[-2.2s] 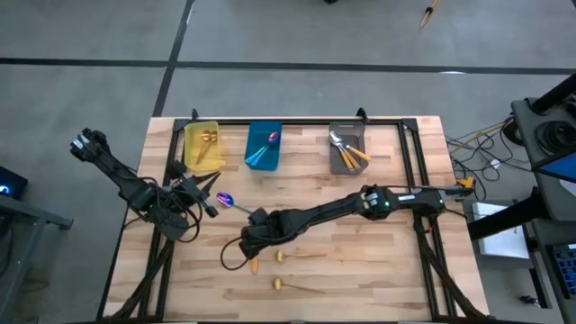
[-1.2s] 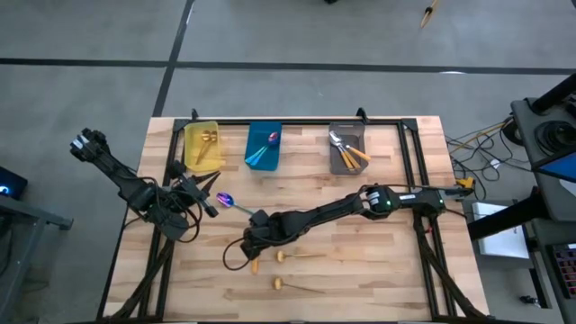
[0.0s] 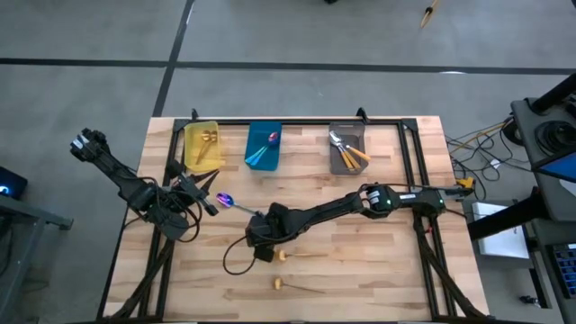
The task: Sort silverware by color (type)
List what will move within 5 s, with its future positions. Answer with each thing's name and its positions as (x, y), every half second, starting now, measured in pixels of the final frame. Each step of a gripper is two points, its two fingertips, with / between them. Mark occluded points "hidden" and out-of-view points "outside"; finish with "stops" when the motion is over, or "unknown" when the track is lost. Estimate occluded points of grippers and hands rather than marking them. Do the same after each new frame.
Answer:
silver spoon with wooden handle: hidden hidden (268, 248) (268, 248) (268, 248) (268, 248) (268, 248) (269, 247) (271, 246) (281, 233) (279, 229)
gold spoon: (301, 256) (320, 239) stops
robot's left gripper: (218, 170)/(218, 170) (217, 168)/(217, 168) (217, 168)/(217, 168) (220, 171)/(220, 171) (237, 196)/(237, 196) (250, 222)/(250, 222) (253, 227)/(253, 227) (254, 229)/(254, 229) (260, 235)/(260, 235) (252, 232)/(252, 236) (252, 221)/(255, 234)
robot's right gripper: (264, 238)/(267, 228) (263, 234)/(263, 234) (267, 221)/(267, 221) (262, 230)/(262, 230) (283, 246)/(283, 246) (276, 256)/(276, 254) (267, 251)/(269, 242) (263, 247)/(266, 236) (264, 241)/(265, 240) (270, 233)/(270, 232) (272, 231)/(272, 230)

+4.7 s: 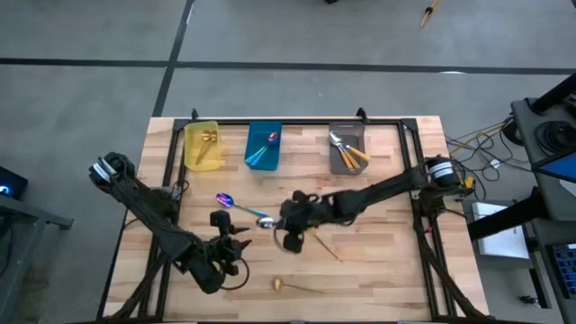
silver spoon with wooden handle: (286, 227) (276, 231) (272, 234) (268, 233) (261, 231) (260, 234) (262, 235) (272, 231) (285, 218) (312, 180) (349, 143)
robot's left gripper: (250, 229)/(251, 238) (255, 221)/(259, 234) (260, 224)/(261, 230) (256, 232)/(256, 232) (253, 234)/(253, 234) (255, 237)/(255, 237) (259, 239)/(259, 239) (260, 234)/(261, 236) (254, 222)/(257, 230) (244, 189)/(250, 197) (244, 178)/(251, 186)
robot's right gripper: (277, 226)/(277, 225) (270, 232)/(270, 231) (267, 236)/(267, 235) (267, 232)/(267, 226) (271, 240)/(269, 229) (276, 234)/(276, 224) (277, 232)/(277, 225) (278, 230)/(278, 228) (284, 223)/(284, 222) (305, 196)/(305, 195) (358, 148)/(360, 148)

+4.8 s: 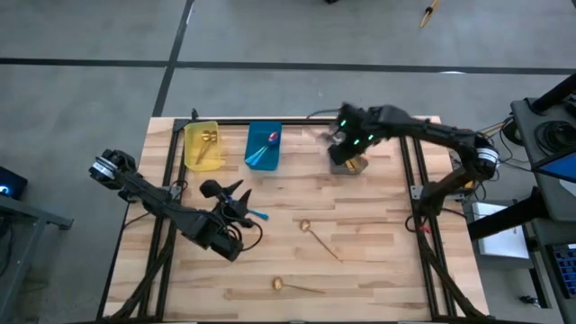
robot's left gripper: (243, 180)/(250, 188) (245, 177)/(252, 185) (255, 187)/(262, 195) (255, 187)/(262, 195) (255, 187)/(262, 195) (255, 187)/(262, 194) (258, 201)/(264, 211) (244, 203)/(243, 212) (239, 202)/(237, 211) (246, 208)/(247, 218) (236, 223)/(239, 232)
robot's right gripper: (341, 157)/(342, 156) (362, 144)/(363, 144) (355, 146)/(356, 146) (354, 150)/(355, 149) (349, 144)/(350, 144) (347, 144)/(350, 143) (345, 139)/(351, 137) (339, 147)/(344, 143) (314, 172)/(317, 166) (284, 184)/(286, 177) (266, 199)/(268, 192)

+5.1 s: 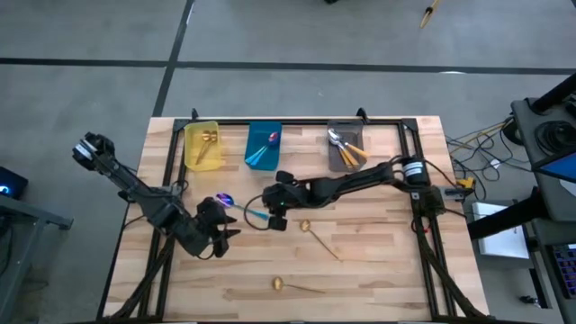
robot's left gripper: (237, 221)/(240, 230) (230, 216)/(234, 225) (228, 215)/(232, 223) (225, 216)/(228, 220) (228, 221)/(231, 224) (230, 214)/(234, 214) (230, 217)/(238, 215) (235, 211)/(243, 209) (233, 208)/(237, 208) (236, 210)/(236, 210) (235, 205)/(235, 205)
robot's right gripper: (265, 203)/(267, 196) (263, 199)/(265, 193) (260, 202)/(260, 202) (260, 227)/(260, 227) (267, 218)/(267, 218) (316, 174)/(316, 173) (339, 160)/(339, 160) (345, 157)/(345, 156) stops

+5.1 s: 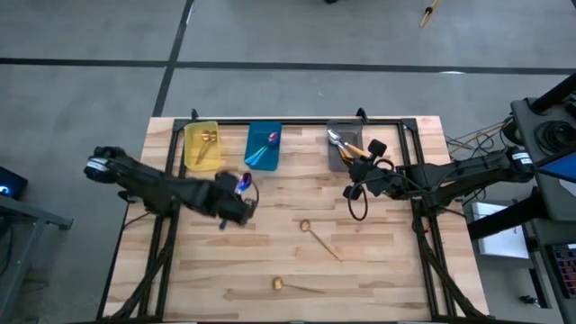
iridescent spoon with blue handle: (235, 200) (245, 181) (254, 163) (262, 148) stops
robot's left gripper: (237, 197)/(237, 197) (254, 136)/(254, 136) (256, 143)/(256, 143) (261, 144)/(262, 144) (265, 144)/(267, 145) (285, 197)/(285, 200) (282, 213)/(282, 215) (277, 206)/(277, 209) (267, 211)/(268, 214) stops
robot's right gripper: (343, 159)/(343, 159) (343, 159)/(343, 159) (343, 159)/(343, 159) (343, 159)/(343, 159) (343, 159)/(343, 159) (335, 168)/(335, 168) (321, 200)/(321, 200) (312, 225)/(312, 225) (307, 226)/(306, 223) (305, 226)/(303, 214) (300, 230)/(299, 225)

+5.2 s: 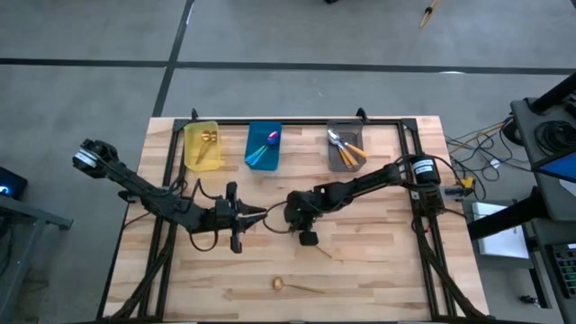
gold spoon: (309, 240) (301, 217) (296, 210) (293, 211) (293, 208) (292, 203) (236, 158) (206, 140) (204, 143) (202, 148) (202, 151)
robot's left gripper: (267, 211)/(267, 214) (263, 198)/(264, 200) (268, 203)/(271, 211) (288, 206)/(290, 217) (299, 204)/(300, 206) (298, 203)/(298, 203) (261, 172)/(261, 172) (209, 141)/(209, 141) (196, 146)/(196, 146) (203, 154)/(203, 154) (202, 154)/(203, 154)
robot's right gripper: (294, 229)/(294, 228) (288, 206)/(288, 206) (292, 190)/(292, 190) (291, 196)/(291, 196) (292, 190)/(292, 189) (292, 189)/(294, 183) (313, 157)/(318, 150) (323, 145)/(325, 141) stops

